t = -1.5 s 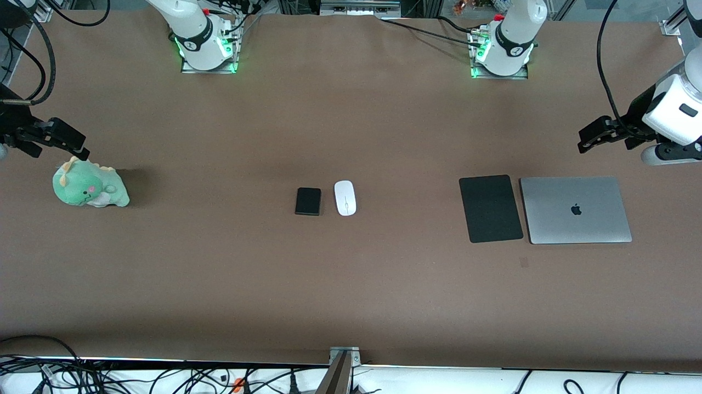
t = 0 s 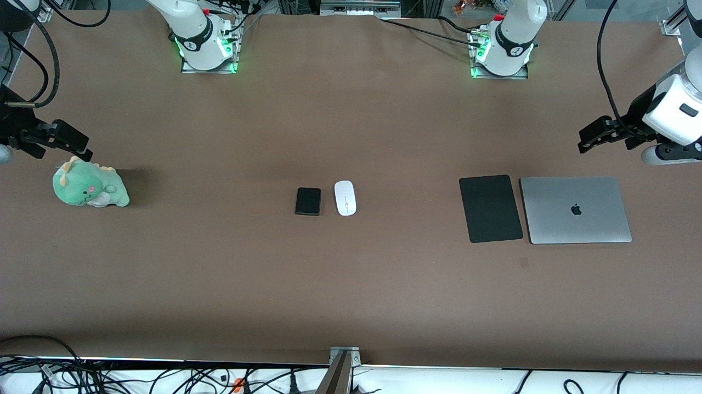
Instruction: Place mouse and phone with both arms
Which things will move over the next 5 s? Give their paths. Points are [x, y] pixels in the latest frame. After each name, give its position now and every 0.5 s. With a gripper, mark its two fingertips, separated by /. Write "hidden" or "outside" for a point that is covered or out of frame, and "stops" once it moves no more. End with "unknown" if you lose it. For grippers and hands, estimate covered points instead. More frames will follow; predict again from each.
robot's left gripper: [581, 148]/[625, 145] [581, 148]/[625, 145] [581, 148]/[625, 145] [579, 150]/[622, 146] [567, 149]/[609, 147] [545, 147]/[586, 147] [519, 154]/[558, 151] [491, 165]/[528, 161] stops
robot's right gripper: [45, 155]/[88, 158] [46, 155]/[89, 157] [51, 150]/[94, 153] [86, 143]/[127, 142] [139, 169]/[176, 170] [207, 190]/[242, 194] [258, 201]/[290, 203] [284, 203]/[313, 206] [291, 208]/[319, 211] stops

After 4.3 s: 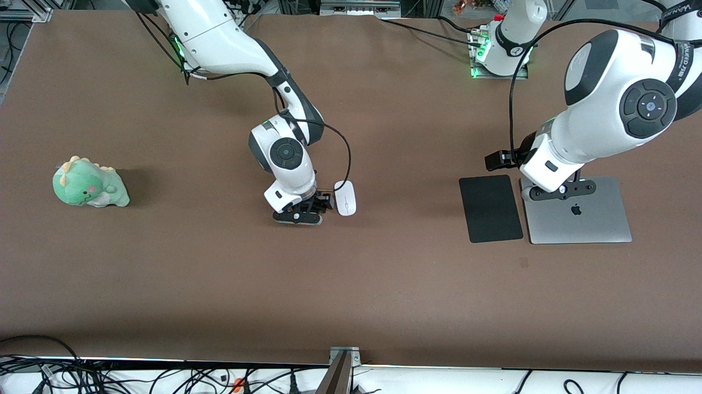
black phone: [308, 201] [308, 201] [308, 201] [286, 209] [235, 217] [192, 211] [174, 201] [168, 199] stops
white computer mouse: [346, 198] [346, 198] [346, 198] [346, 198] [346, 198] [346, 198] [346, 198] [346, 198] [346, 198] [346, 198] [365, 203]
robot's left gripper: [490, 166]/[527, 162] [490, 166]/[527, 162] [490, 166]/[526, 162] [489, 166]/[526, 161] [468, 168]/[505, 162] [410, 173]/[443, 164] [356, 175]/[385, 166] [336, 180]/[363, 172] [329, 190]/[355, 183] [327, 195]/[354, 189] [333, 198]/[351, 195]
robot's right gripper: [295, 208]/[323, 210] [294, 209]/[321, 211] [297, 209]/[320, 210] [274, 216]/[298, 216] [219, 229]/[245, 226] [172, 224]/[197, 222] [160, 204]/[184, 205] [156, 205]/[180, 204] [157, 206]/[180, 205] [152, 206]/[176, 205] [149, 206]/[177, 204]

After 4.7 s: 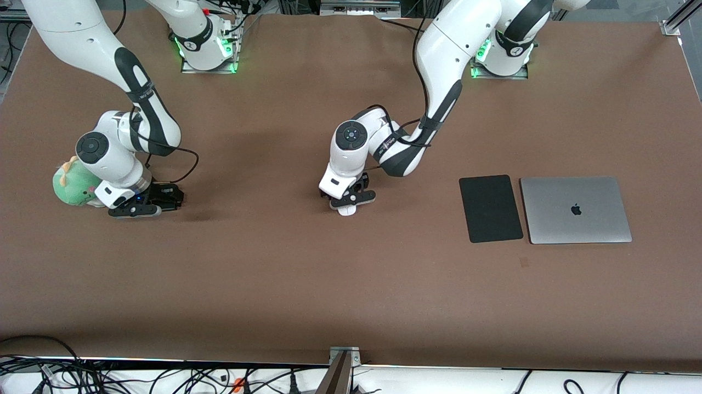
white computer mouse: [346, 198] [379, 207] [412, 215] [445, 224] [477, 211] [491, 210] [498, 213] stops
robot's left gripper: [329, 196]/[353, 191] [336, 204]/[354, 201] [372, 219]/[392, 217] [432, 219]/[453, 219] [465, 200]/[484, 200] [481, 206]/[500, 205] [485, 210]/[509, 210] [494, 211]/[525, 211] [526, 191]/[563, 189] [561, 158]/[606, 152] [565, 149]/[611, 144]
robot's right gripper: [149, 206]/[178, 204] [145, 206]/[174, 205] [127, 199]/[158, 197] [90, 173]/[126, 173] [71, 143]/[111, 144] [68, 130]/[109, 132] [61, 124]/[103, 127] [61, 125]/[103, 127] [55, 124]/[98, 126] [50, 123]/[93, 125] [48, 123]/[91, 125]

